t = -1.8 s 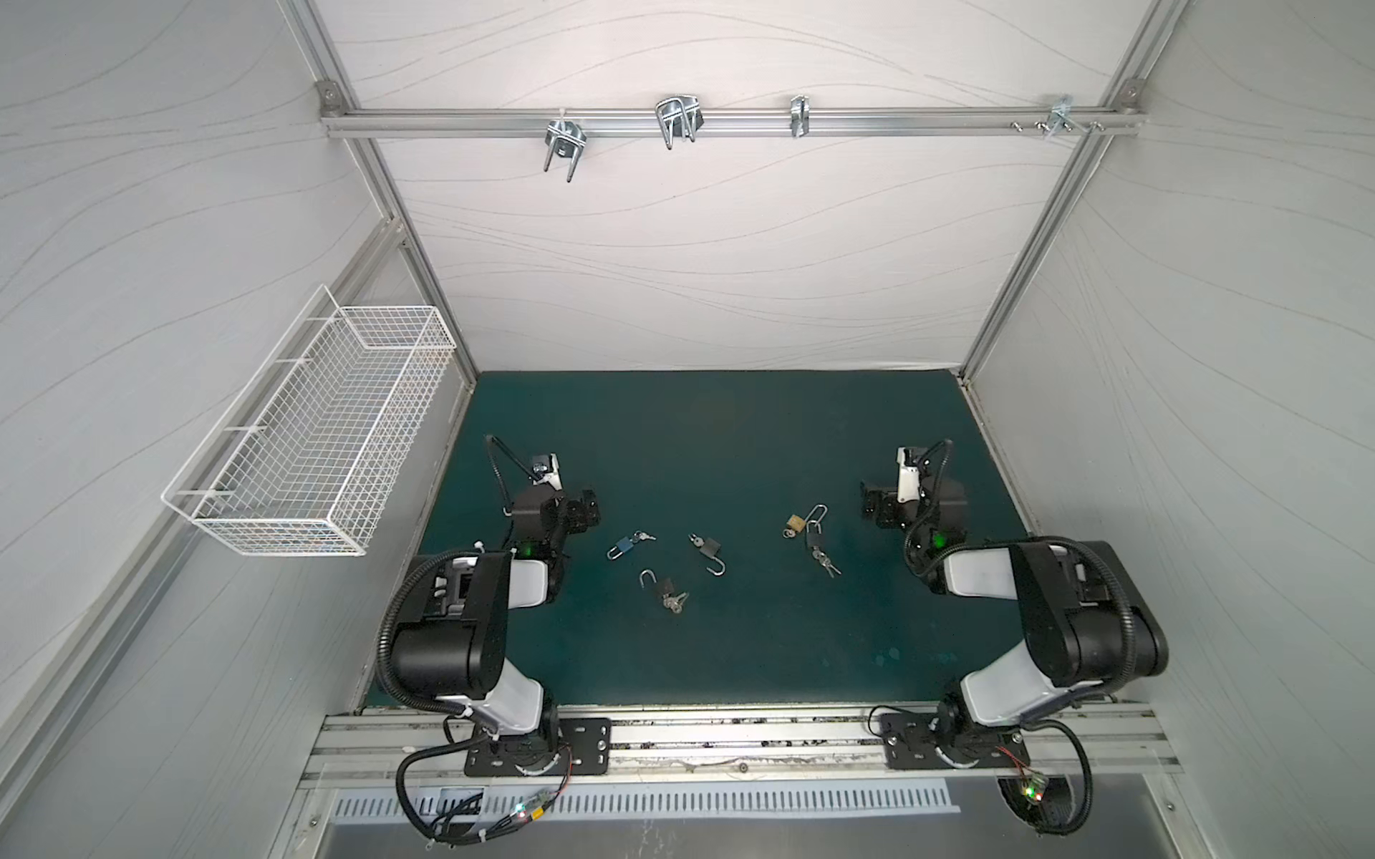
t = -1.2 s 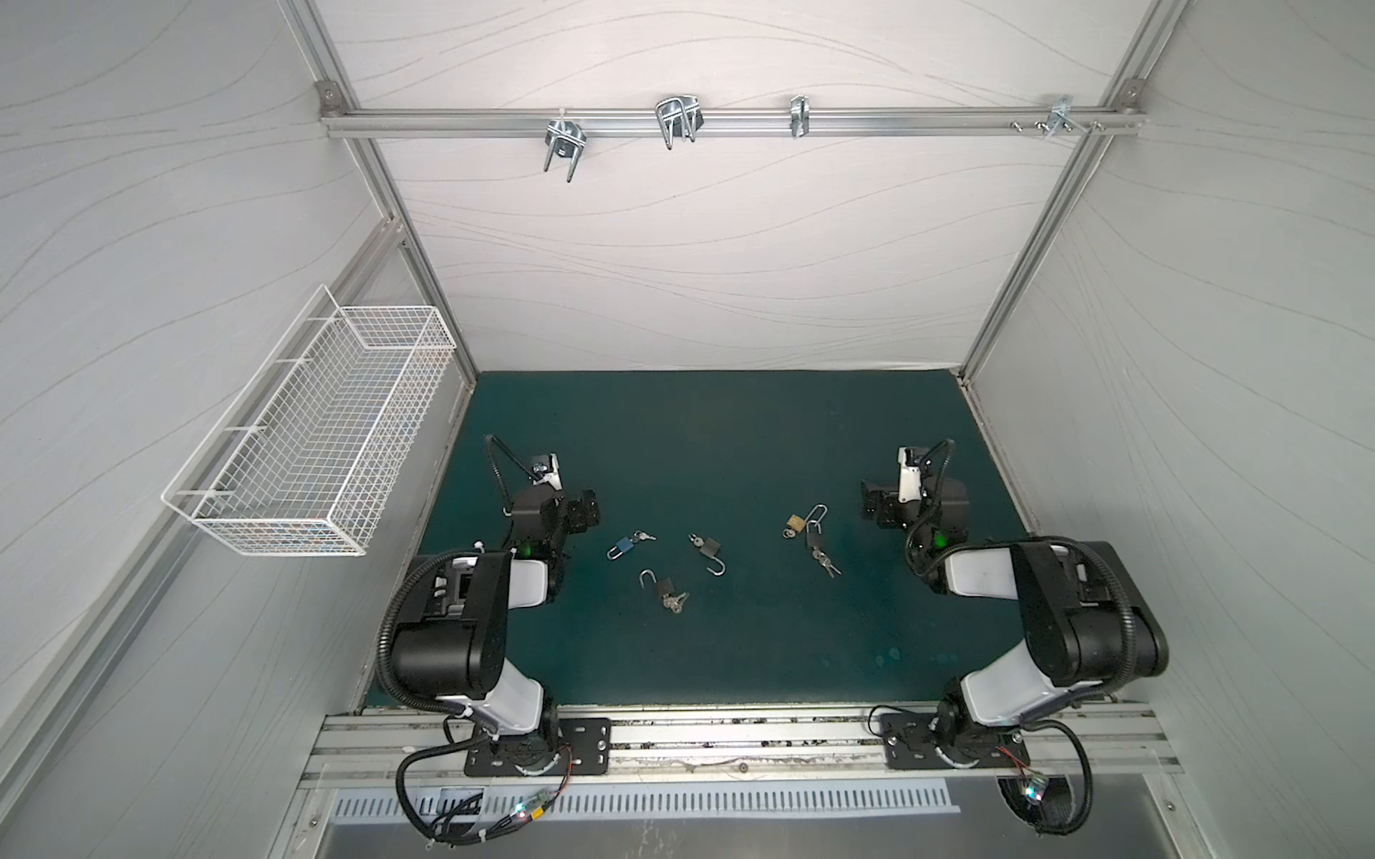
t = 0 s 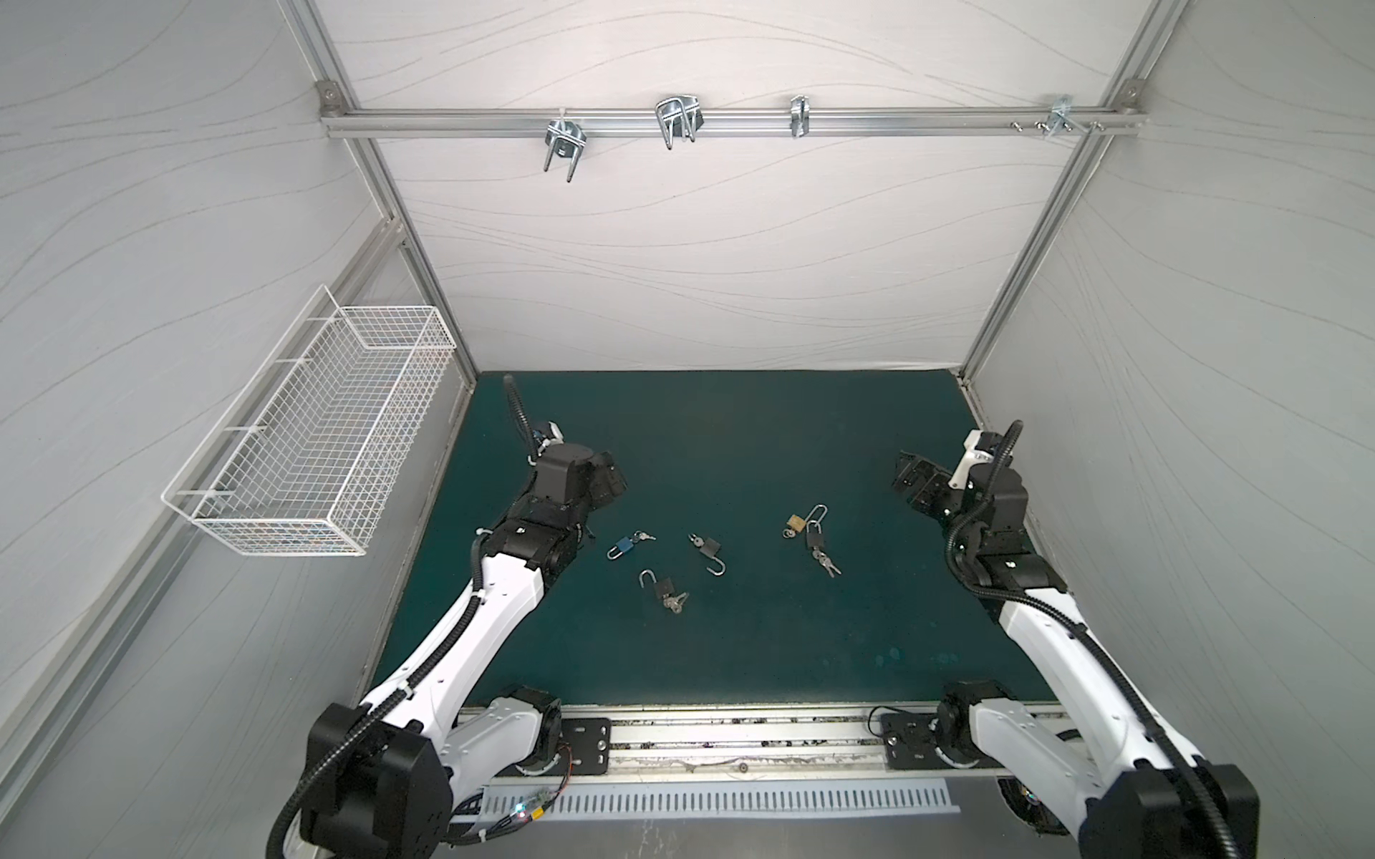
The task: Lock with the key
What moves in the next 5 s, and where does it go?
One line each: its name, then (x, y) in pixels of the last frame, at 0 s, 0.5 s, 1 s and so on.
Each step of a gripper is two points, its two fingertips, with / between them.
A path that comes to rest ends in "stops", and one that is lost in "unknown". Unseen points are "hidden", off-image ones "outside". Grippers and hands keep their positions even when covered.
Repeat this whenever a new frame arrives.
left gripper: (608, 464)/(617, 483) (646, 496)/(651, 518) (683, 528)/(685, 552) (692, 530)/(691, 552) (687, 530)/(687, 554) (679, 535)/(679, 560) (671, 539)/(671, 565) (665, 539)/(665, 565) stops
right gripper: (904, 457)/(894, 481) (859, 492)/(853, 515) (814, 526)/(812, 550) (796, 517)/(795, 542) (783, 511)/(783, 537) (780, 512)/(781, 536) (776, 515)/(779, 536) (768, 525)/(773, 548) (760, 553)/(772, 584) (762, 564)/(772, 592) (765, 570)/(773, 590)

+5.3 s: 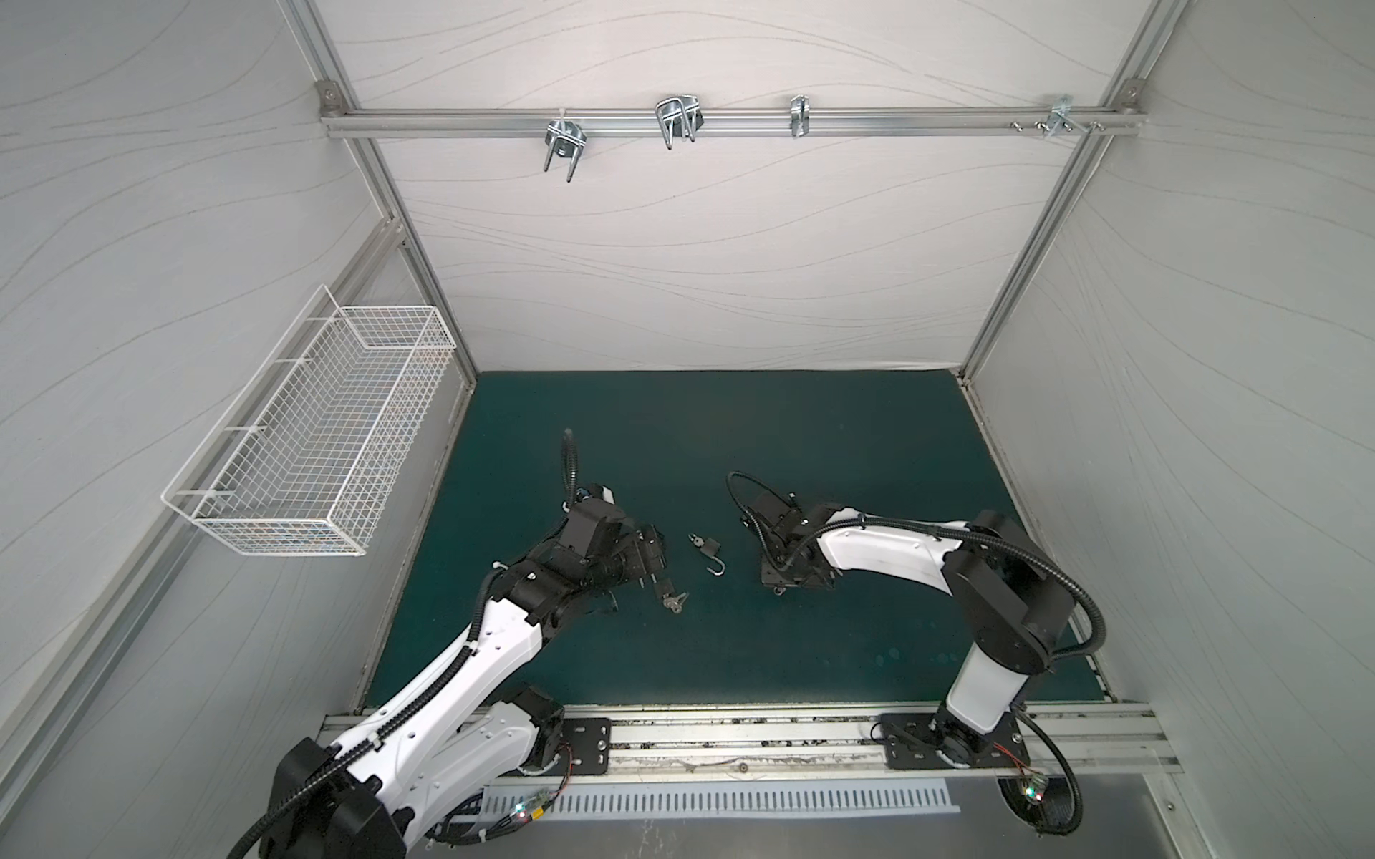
brass padlock: hidden hidden hidden (772, 491) (748, 494) (748, 490) (743, 464) (734, 427) (731, 414) stops
small silver key: (780, 586) hidden hidden (790, 523) (773, 524) (771, 516) (765, 485) (763, 442) (764, 427) stops
left gripper: (660, 541)/(660, 567) (653, 522)/(654, 547) (671, 481)/(671, 498) (707, 448)/(705, 457) (735, 460)/(733, 469) (744, 461)/(742, 468) (736, 434)/(732, 440) (723, 399)/(718, 408) (717, 387)/(714, 396) stops
right gripper: (765, 571)/(773, 586) (773, 565)/(779, 578) (780, 535)/(782, 547) (776, 500)/(777, 511) (758, 501)/(760, 512) (766, 490)/(764, 511) (790, 455)/(777, 500) (786, 416)/(767, 459) (759, 403)/(749, 434) (746, 406)/(741, 425) (746, 407)/(740, 425)

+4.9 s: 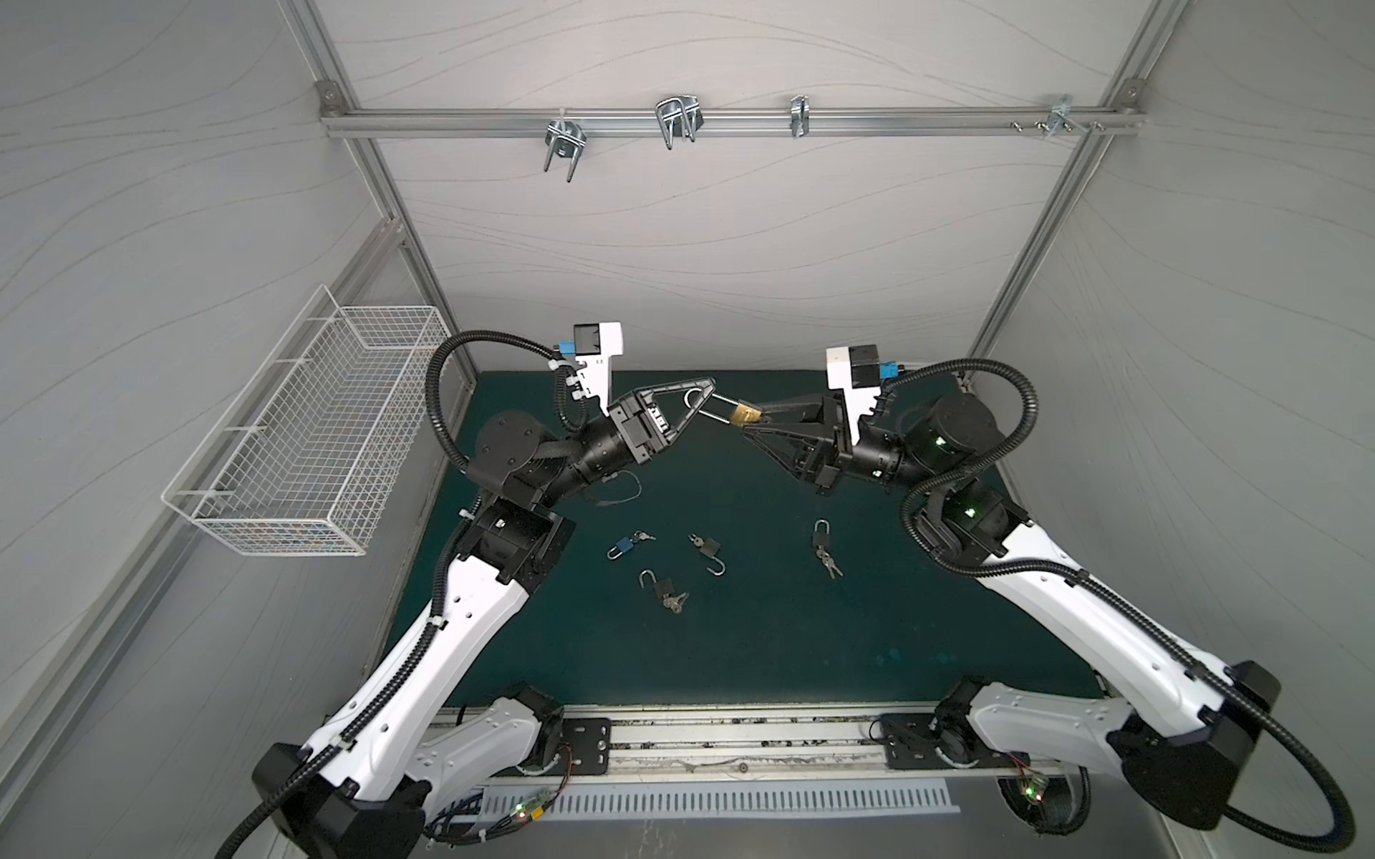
small silver key: (763, 421) hidden hidden hidden hidden hidden hidden hidden (757, 444) stops
right gripper: (746, 406)/(739, 425) (746, 410)/(741, 425) (747, 418)/(743, 433) (749, 416)/(745, 431) (748, 411)/(744, 427) (745, 414)/(741, 430) (744, 415)/(740, 431) (755, 405)/(750, 421) (751, 428)/(747, 442) (766, 431)/(760, 449) (763, 438)/(759, 450)

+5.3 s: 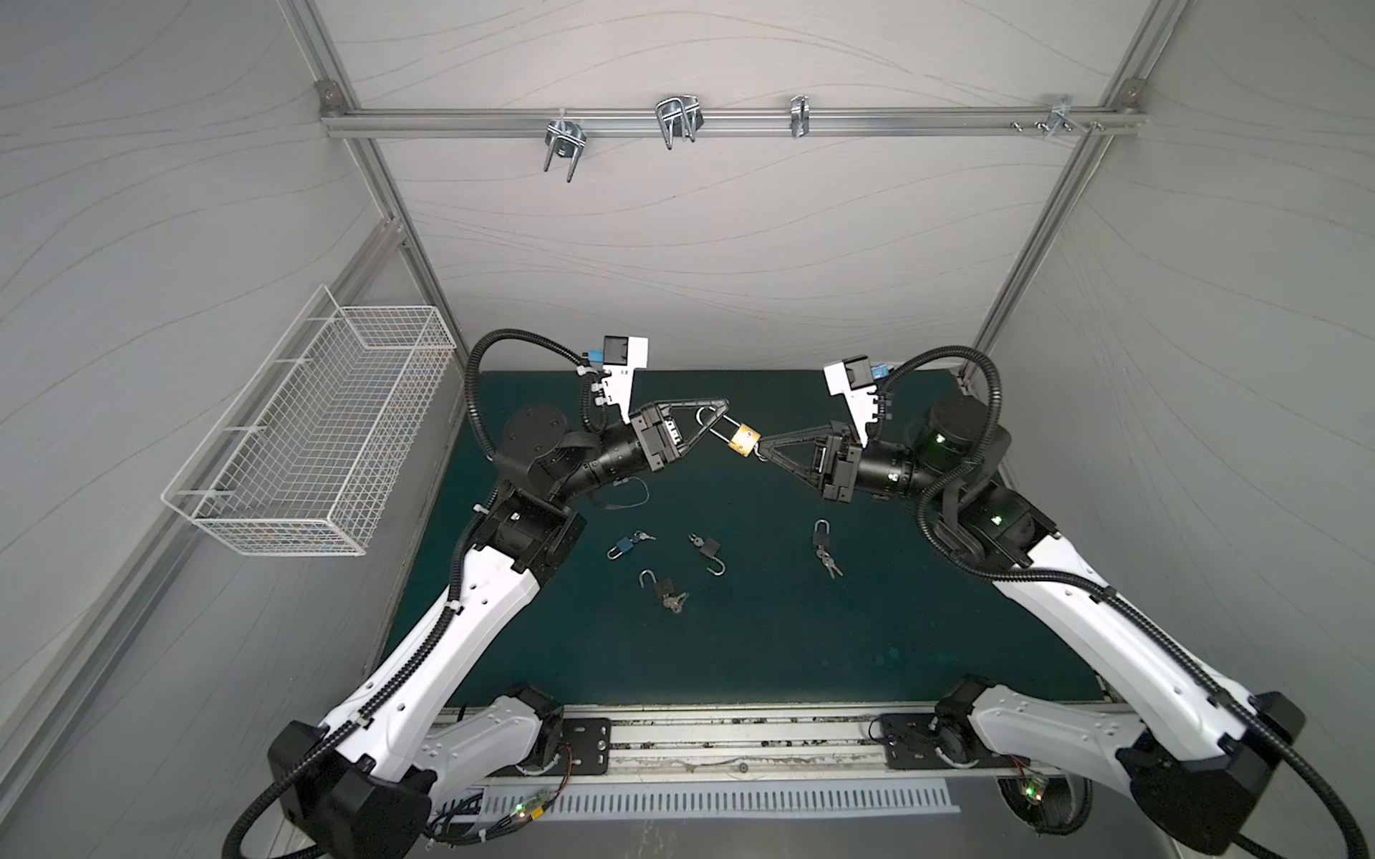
brass padlock: (733, 432) (720, 425) (700, 445) (700, 527) (702, 542) (704, 543) (706, 543) (717, 534) (736, 520) (759, 519) (763, 518)
small silver key: (758, 451) (758, 455) (788, 466) (790, 523) (792, 562) (796, 566) (799, 565) hidden hidden hidden (799, 565)
left gripper: (728, 402)/(724, 410) (713, 395)/(709, 404) (696, 417)/(692, 425) (698, 503)/(695, 513) (700, 518)/(698, 529) (702, 518)/(700, 528) (704, 518)/(702, 528) (713, 509)/(710, 519) (727, 496)/(725, 504) (752, 493)/(749, 503) (756, 492)/(752, 503)
right gripper: (761, 442)/(758, 451) (763, 453)/(761, 462) (795, 464)/(793, 472) (797, 521)/(795, 530) (800, 560)/(798, 569) (803, 562)/(801, 572) (804, 556)/(803, 571) (789, 551)/(798, 573) (766, 547)/(789, 574) (764, 534)/(769, 555) (771, 524)/(761, 539)

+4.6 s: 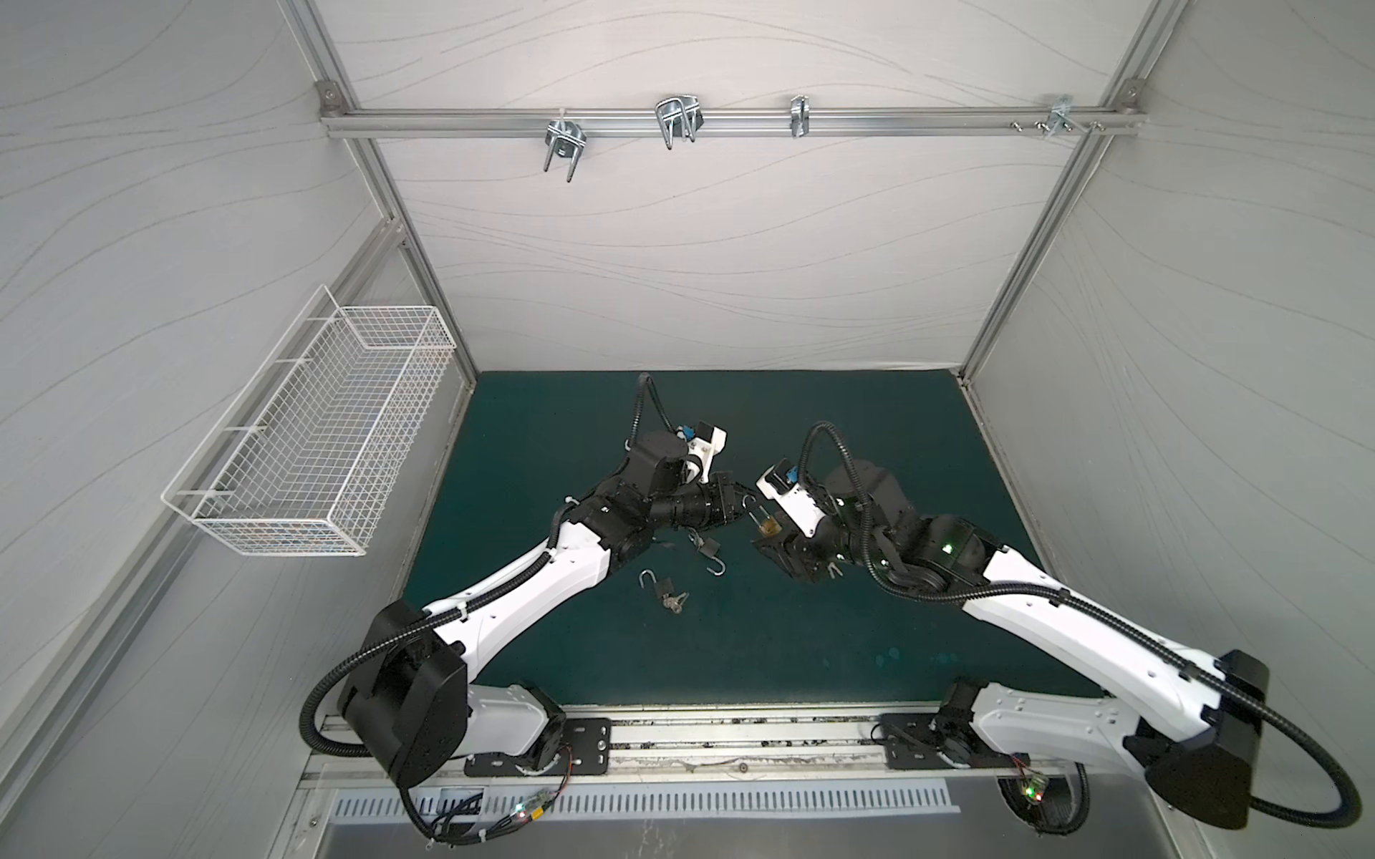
brass padlock: (763, 518) (763, 518) (763, 518) (768, 515) (790, 507) (788, 509) hidden hidden hidden (791, 518) (791, 518)
left gripper: (756, 492)/(752, 503) (756, 492)/(752, 503) (758, 492)/(754, 503) (751, 484)/(748, 506) (708, 486)/(709, 507) (687, 513)/(689, 534) (688, 510)/(688, 532) (696, 510)/(696, 531) (718, 524)/(718, 544) (732, 534)/(732, 554) (736, 537)/(736, 558)
right gripper: (769, 522)/(756, 545) (771, 524)/(763, 537) (771, 524)/(765, 535) (776, 521)/(770, 532) (797, 512)/(790, 522) (794, 514)/(788, 524) (794, 515)/(784, 526) (799, 513)/(786, 528) (809, 513)/(804, 536) (813, 515)/(814, 542) (811, 521)/(813, 544)

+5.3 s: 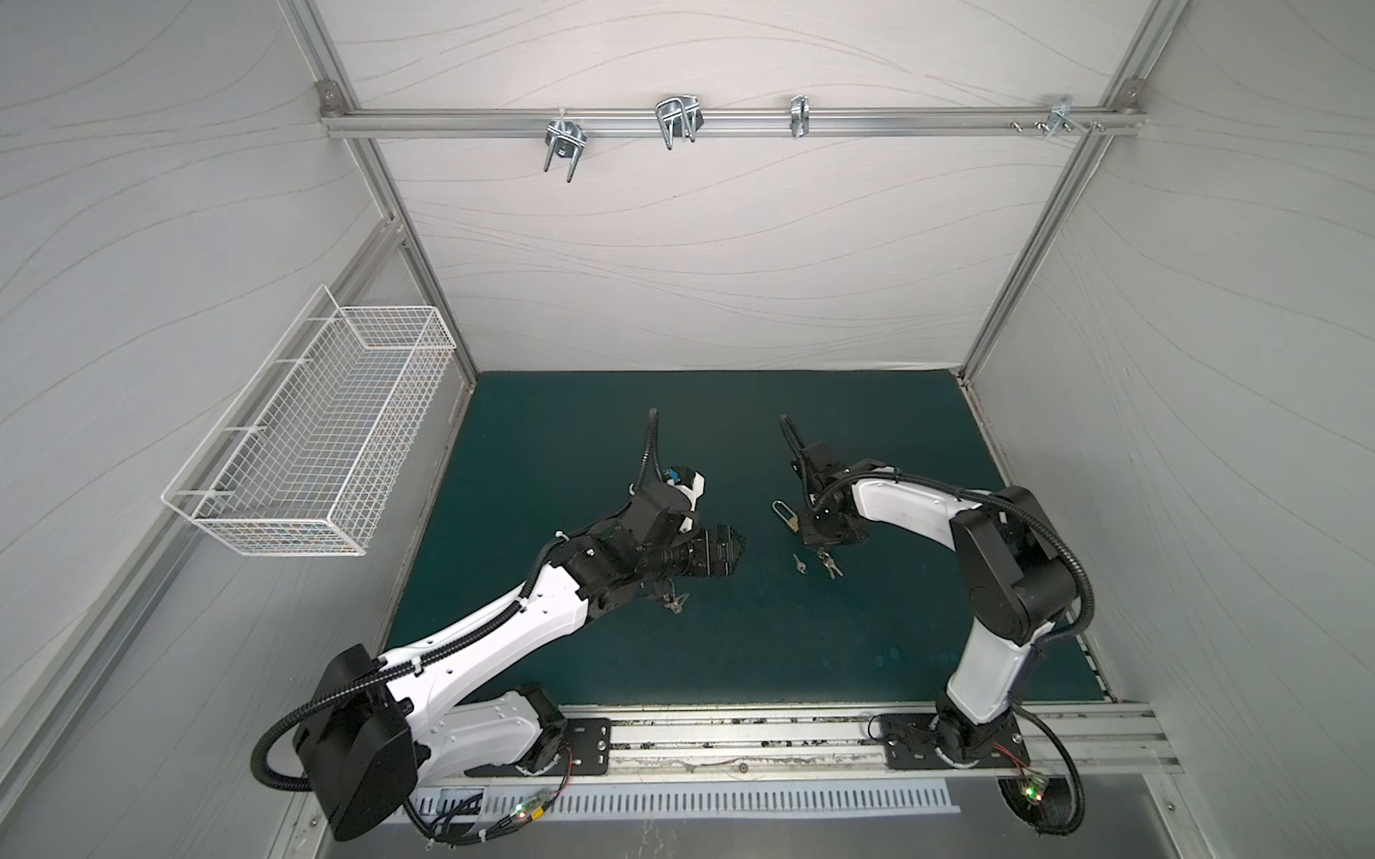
black padlock with keys: (825, 552) (831, 556) (838, 560) (830, 519) (791, 511) (766, 518) (765, 515) (759, 487) (752, 458) (748, 442) (744, 433)
left gripper: (739, 539)/(739, 560) (731, 531)/(731, 553) (724, 522)/(724, 543) (714, 490)/(713, 510) (739, 472)/(736, 487) (760, 478)/(756, 489) (758, 481)/(756, 487) (749, 452)/(745, 460) (739, 424)/(735, 432) (734, 409)/(730, 418) (733, 405)/(729, 413)
right gripper: (810, 524)/(812, 545) (819, 535)/(820, 550) (829, 545)/(829, 556) (826, 511)/(825, 523) (789, 503)/(787, 513) (764, 507)/(763, 518) (763, 500)/(763, 515) (769, 476)/(763, 499) (775, 452)/(763, 483) (769, 435)/(756, 464) (755, 423)/(745, 442)

